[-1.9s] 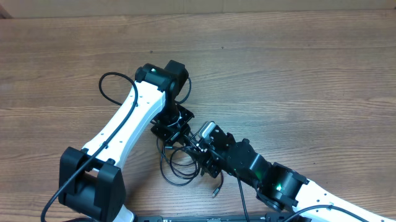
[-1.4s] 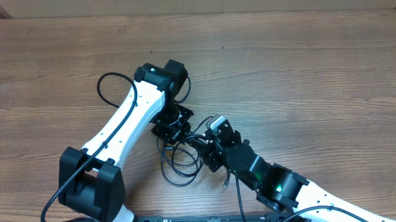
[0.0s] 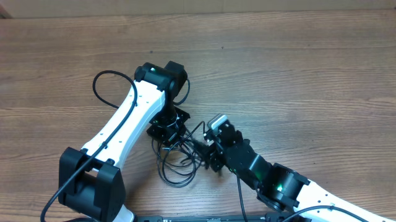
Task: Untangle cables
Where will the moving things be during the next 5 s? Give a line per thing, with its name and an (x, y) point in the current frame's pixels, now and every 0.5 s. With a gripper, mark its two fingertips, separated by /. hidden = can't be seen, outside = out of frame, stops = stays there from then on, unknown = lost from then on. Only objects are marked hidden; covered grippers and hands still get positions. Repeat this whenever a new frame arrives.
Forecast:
black cable with small plugs: (184, 155) (182, 156) (180, 156) (179, 157) (180, 157) (181, 157) (183, 157) (186, 155) (191, 149) (197, 143) (205, 143)
long black cable: (182, 153) (180, 154) (178, 155) (176, 156) (177, 155) (178, 155) (182, 154) (196, 146) (211, 138) (225, 133) (232, 130)
thin black USB cable: (178, 162) (176, 161) (174, 161) (173, 160) (174, 159) (175, 158) (175, 157) (179, 155) (180, 153) (187, 150) (194, 148)
robot's left gripper: (177, 145)/(178, 145) (179, 142)/(179, 142) (181, 142)/(181, 142) (183, 141)/(183, 141) (189, 140)/(189, 140) (191, 142)/(191, 142) (179, 146)/(180, 146) (175, 147)/(176, 146) (171, 144)/(175, 142) (173, 141)/(176, 139) (183, 137)/(185, 135)
robot's right gripper: (195, 139)/(211, 126) (188, 163)/(199, 147) (191, 158)/(193, 154) (192, 154)/(192, 154) (191, 154)/(196, 148) (193, 148)/(193, 148) (210, 145)/(210, 145) (257, 119)/(257, 119) (292, 109)/(292, 109) (311, 100)/(311, 100) (313, 95)/(313, 95)

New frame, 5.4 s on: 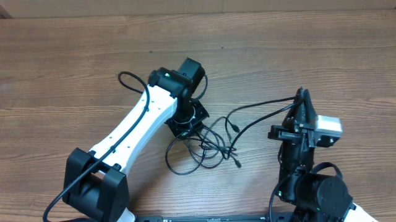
black cable with small plugs: (210, 144) (211, 151) (202, 148) (194, 144) (186, 141) (188, 143) (189, 144) (190, 141) (193, 137) (195, 136) (187, 139)
long black cable: (235, 129) (236, 131) (232, 129) (219, 125) (201, 121) (205, 122) (206, 123) (204, 124) (207, 126) (211, 121) (209, 119)
thin black USB cable: (198, 147) (198, 151) (195, 150) (189, 148) (181, 145) (180, 147) (179, 148) (177, 147) (175, 147) (170, 147) (166, 146)
robot's left gripper: (199, 134)/(199, 134) (201, 141)/(201, 141) (191, 136)/(191, 136) (185, 132)/(185, 132) (171, 128)/(171, 128) (167, 142)/(167, 142) (175, 149)/(175, 149) (173, 153)/(173, 153) (161, 153)/(161, 153) (153, 152)/(153, 152) (142, 150)/(143, 147)
robot's right gripper: (300, 92)/(301, 92) (303, 93)/(303, 93) (300, 101)/(340, 115) (261, 100)/(304, 102) (212, 145)/(241, 133) (185, 161)/(208, 143) (187, 147)/(214, 137) (207, 139)/(235, 135) (251, 126)/(280, 134) (256, 130)/(285, 137) (223, 151)/(244, 144)

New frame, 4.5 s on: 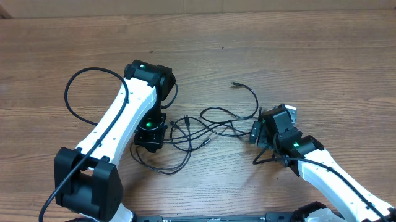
black cable with small plugs: (195, 136) (187, 139) (183, 143) (178, 148) (178, 149) (178, 149) (178, 149) (178, 149) (177, 149) (176, 148) (185, 146)
robot's left gripper: (153, 152)/(153, 152) (142, 150)/(143, 147) (131, 160)/(141, 133) (121, 155)/(133, 129) (123, 149)/(135, 122) (137, 126)/(146, 97) stops
robot's right gripper: (256, 130)/(285, 137) (223, 151)/(244, 144) (217, 158)/(234, 150) (217, 156)/(235, 149) (216, 157)/(232, 150) (213, 151)/(236, 141) (194, 161)/(218, 140) (195, 156)/(211, 144) (195, 150)/(213, 131) (199, 150)/(201, 146) (229, 156)/(229, 156)

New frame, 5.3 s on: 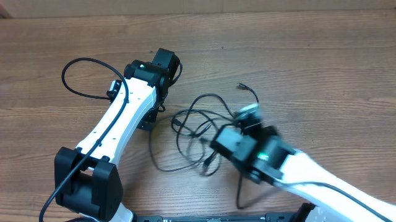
black cable with small plugs: (199, 142) (287, 119) (308, 101) (285, 87) (261, 72) (278, 65) (269, 68) (238, 75) (298, 64) (291, 72) (272, 59)
long black cable: (213, 120) (271, 120) (282, 122) (262, 124) (243, 127) stops
thin black USB cable: (184, 140) (267, 136) (284, 136) (256, 139) (228, 141) (225, 138) (225, 137) (222, 140) (235, 137) (237, 138) (233, 138)
robot's right gripper: (265, 135)/(265, 135) (341, 74)/(341, 74) (313, 56)/(313, 56) (278, 18)/(278, 18) (294, 16)/(294, 16) outside outside outside outside outside outside

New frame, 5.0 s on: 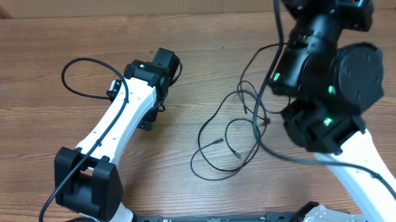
black cable with small plugs: (272, 59) (343, 46) (359, 40) (318, 40) (343, 57) (346, 68) (357, 73) stops
robot's right gripper: outside outside outside outside outside outside outside (395, 47)/outside (291, 69)/(309, 75) (242, 105)/(262, 102) (209, 141)/(229, 133)

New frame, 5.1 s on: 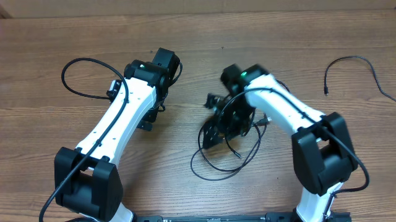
long black cable: (240, 127) (241, 127) (241, 118) (226, 82) (213, 43) (215, 49) (238, 48) (293, 38) (348, 28) (329, 22) (294, 15)
thin black USB cable: (231, 137) (231, 137) (231, 136) (222, 136) (208, 134) stops
robot's right gripper: (205, 149)/(225, 139) (202, 163)/(208, 160) (211, 153)/(211, 153) (199, 42)/(199, 42) (246, 6)/(246, 6) outside outside outside outside outside outside

